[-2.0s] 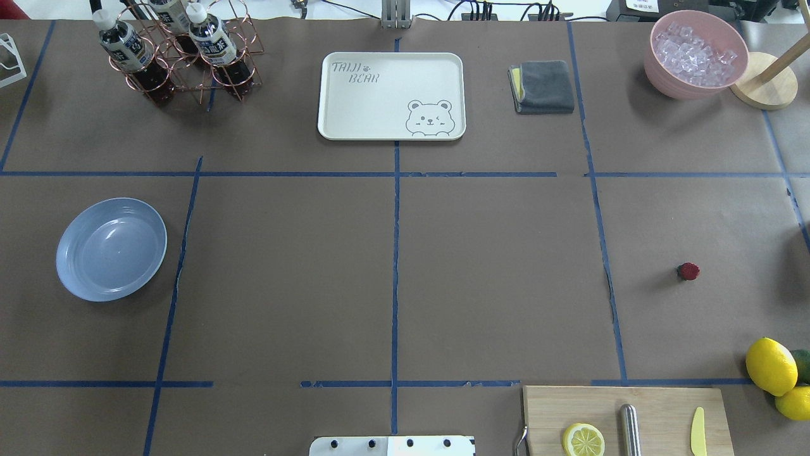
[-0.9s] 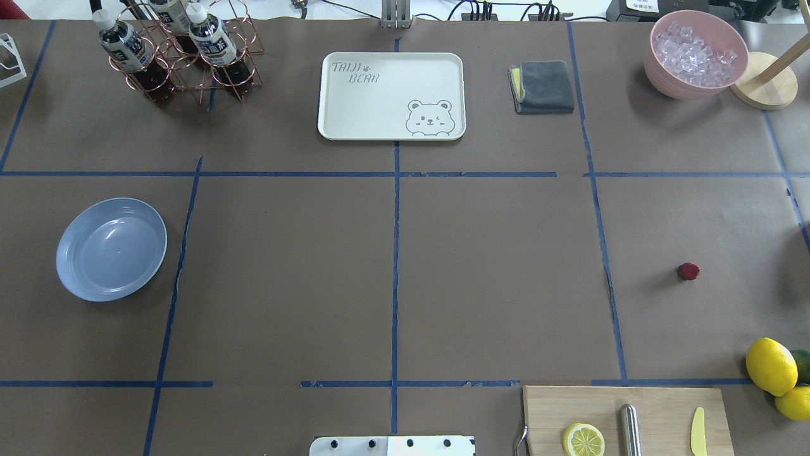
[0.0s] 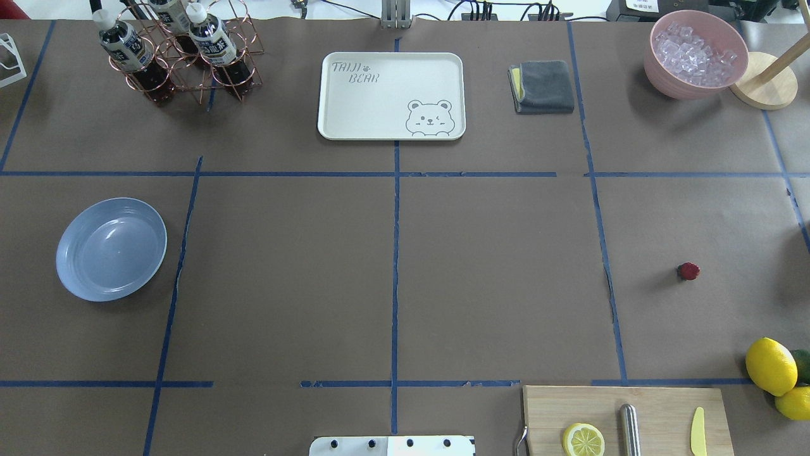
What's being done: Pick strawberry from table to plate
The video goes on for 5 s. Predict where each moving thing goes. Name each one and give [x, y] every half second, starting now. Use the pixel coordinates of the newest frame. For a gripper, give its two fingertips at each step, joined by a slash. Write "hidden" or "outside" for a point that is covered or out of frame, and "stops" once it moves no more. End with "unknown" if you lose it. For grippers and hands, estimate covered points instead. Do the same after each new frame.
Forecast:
blue plate: [111, 250] [111, 250] [111, 250] [124, 248] [146, 245] [187, 237] [332, 207] [397, 247] [397, 251] [396, 255] [395, 258]
left gripper: outside outside [63, 216]/[63, 221] [78, 225]/[78, 230] [102, 225]/[101, 230] [143, 221]/[142, 227] [284, 195]/[283, 200] [354, 230]/[353, 235] [305, 198]/[303, 205] [256, 167]/[253, 175] [206, 136]/[202, 144]

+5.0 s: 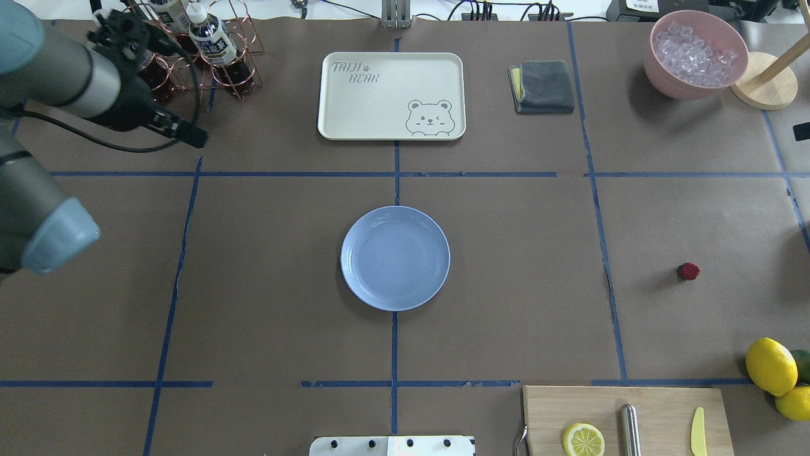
right gripper: [794, 127]/[796, 139] [743, 173]/[747, 186] [692, 220]/[698, 233] [659, 257]/[665, 271] [669, 266]/[674, 279] [674, 265]/[678, 276] [622, 253]/[626, 265] [479, 238]/[481, 248] [355, 226]/[355, 236] [373, 240]/[373, 250] [409, 237]/[409, 248]

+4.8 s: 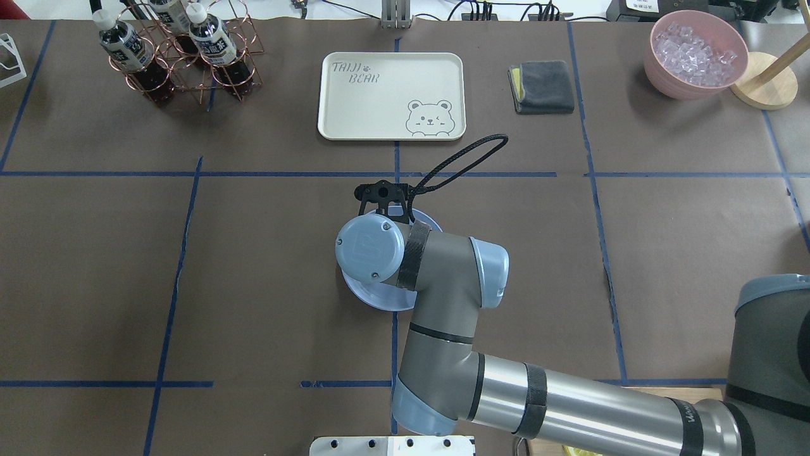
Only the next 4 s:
right gripper: [385, 250]/[385, 260] [463, 208]/[465, 220] [542, 166]/[546, 180] [599, 136]/[605, 151] outside outside outside outside outside

